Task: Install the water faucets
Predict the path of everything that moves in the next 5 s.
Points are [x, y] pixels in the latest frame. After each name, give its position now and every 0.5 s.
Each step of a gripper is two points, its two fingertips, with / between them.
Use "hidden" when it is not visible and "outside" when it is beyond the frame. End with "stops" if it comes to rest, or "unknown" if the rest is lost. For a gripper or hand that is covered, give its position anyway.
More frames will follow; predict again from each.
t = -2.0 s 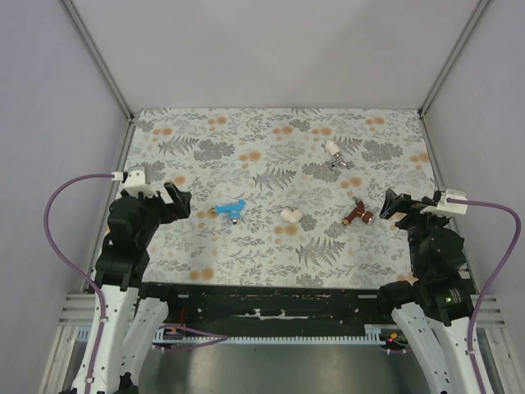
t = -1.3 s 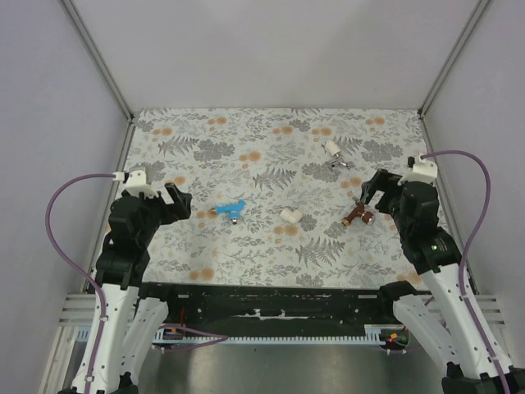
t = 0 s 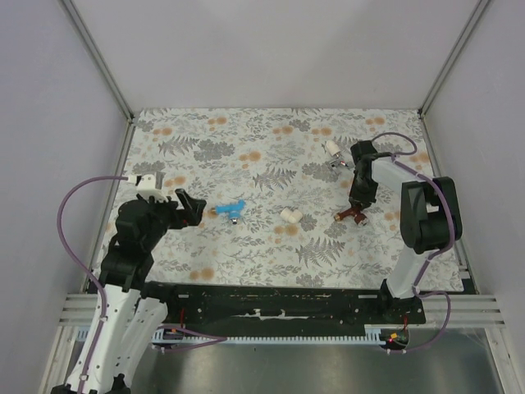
brown faucet with chrome knob: [352, 214] [331, 205] [313, 206] [311, 206] [309, 206] [299, 201] [284, 195] [288, 204] stops
robot's left gripper: [179, 202]/[204, 201] [226, 208]/[245, 209] [266, 216]/[286, 238] [275, 204]/[291, 227] [292, 203]/[299, 215] [288, 206]/[292, 212] [269, 201]/[274, 206] [276, 213]/[278, 218] [281, 217]/[283, 222] [282, 218]/[283, 222] [265, 209]/[270, 228]
robot's right gripper: [357, 207]/[363, 209] [343, 195]/[343, 195] [323, 196]/[323, 196] [318, 195]/[318, 195] [317, 196]/[317, 196] [313, 189]/[330, 196] [320, 189]/[341, 181] [308, 217]/[316, 189] [303, 227]/[301, 200] [291, 224]/[289, 213] [288, 219]/[287, 210]

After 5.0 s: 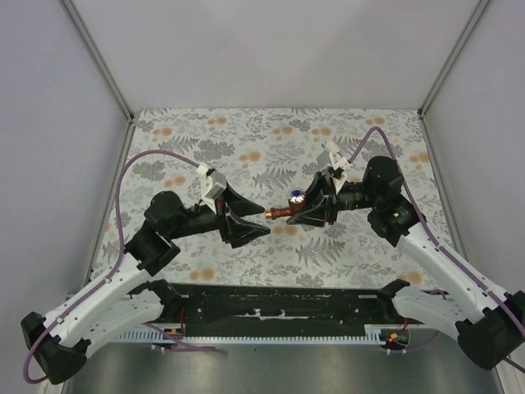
brown faucet with chrome knob: [291, 206] [291, 205] [293, 202] [293, 201] [293, 203] [294, 206] [320, 201] [357, 194] [366, 195] stops
robot's left gripper: [264, 209]/[270, 228] [271, 204]/[276, 224] [276, 212]/[276, 214] [276, 211]/[277, 213] [277, 214]/[277, 216] [277, 217]/[278, 219] [262, 203]/[276, 217] [270, 208]/[290, 215] [278, 201]/[300, 206] [266, 213]/[288, 221] [259, 205]/[285, 212]
robot's right gripper: [288, 219]/[286, 211] [287, 220]/[286, 212] [287, 221]/[285, 210] [286, 224]/[284, 207] [286, 222]/[284, 207] [286, 218]/[285, 210] [313, 210]/[317, 204] [357, 200]/[365, 197] stops

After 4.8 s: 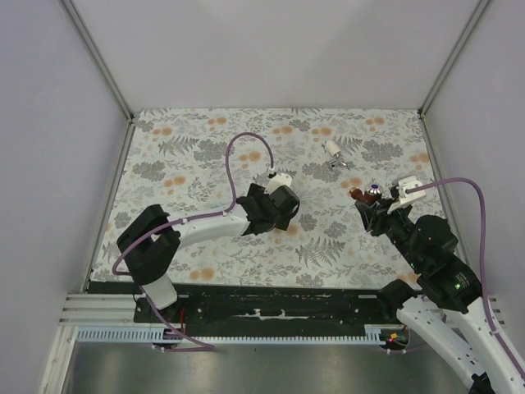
brown faucet with chrome knob: [366, 195] [365, 195] [365, 196] [365, 196] [365, 196] [365, 196] [365, 196] [365, 196] [362, 197] [349, 202] [341, 206]
robot's left gripper: [254, 209]/[279, 217] [270, 202]/[296, 209] [259, 210]/[283, 218] [247, 212]/[274, 217] [251, 215]/[277, 220] [244, 216]/[271, 219] [246, 216]/[273, 220] [257, 217]/[279, 220] [262, 219]/[273, 221] [260, 214]/[269, 215] [243, 212]/[252, 216]
robot's right gripper: [358, 201]/[366, 198] [358, 201]/[366, 198] [357, 202]/[365, 198] [356, 202]/[365, 199] [357, 202]/[365, 199] [356, 202]/[365, 199] [356, 202]/[365, 199] [356, 202]/[365, 199] [356, 202]/[365, 199] [338, 211]/[345, 206] [334, 214]/[341, 208]

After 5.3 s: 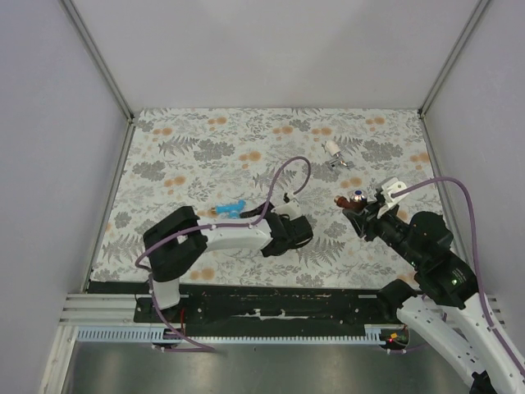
brown faucet with chrome knob: [352, 203] [356, 202] [356, 202] [357, 201] [358, 199] [364, 199] stops
robot's left gripper: [242, 215]/[249, 221] [248, 227]/[250, 234] [254, 233]/[256, 240] [255, 235]/[260, 247] [256, 237]/[265, 252] [262, 240]/[280, 255] [250, 221]/[276, 232] [248, 220]/[275, 229] [254, 226]/[278, 236] [253, 232]/[274, 241] [256, 235]/[272, 242]
robot's right gripper: [344, 209]/[352, 204] [348, 207]/[355, 202] [349, 206]/[357, 202] [349, 207]/[357, 202] [350, 201]/[358, 197] [356, 204]/[364, 200] stops

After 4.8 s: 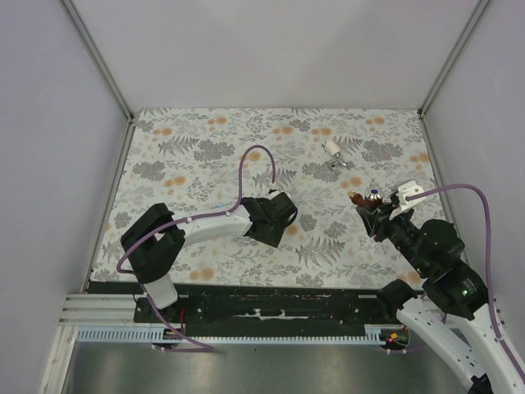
brown faucet with chrome knob: [367, 200] [364, 201] [348, 199] [320, 185] [304, 177] [295, 177] [289, 180] [288, 177] [284, 177] stops
white pipe elbow fitting: hidden hidden hidden [258, 182] [258, 163] [255, 163] [252, 176] [251, 178] stops
robot's left gripper: [256, 234]/[272, 241] [260, 237]/[270, 241] [262, 222]/[271, 224] [254, 187]/[262, 188] [255, 157]/[260, 159] [260, 164]/[261, 164] [255, 174]/[254, 173] [255, 178]/[254, 175] [254, 177]/[252, 173] [254, 181]/[253, 175] [254, 177]/[253, 171]
robot's right gripper: [359, 206]/[367, 202] [359, 206]/[367, 202] [340, 208]/[347, 203] [313, 193]/[318, 186] [298, 181]/[302, 172] [290, 182]/[292, 171] [285, 185]/[285, 174] [283, 180]/[284, 169] [279, 180]/[280, 169] stops

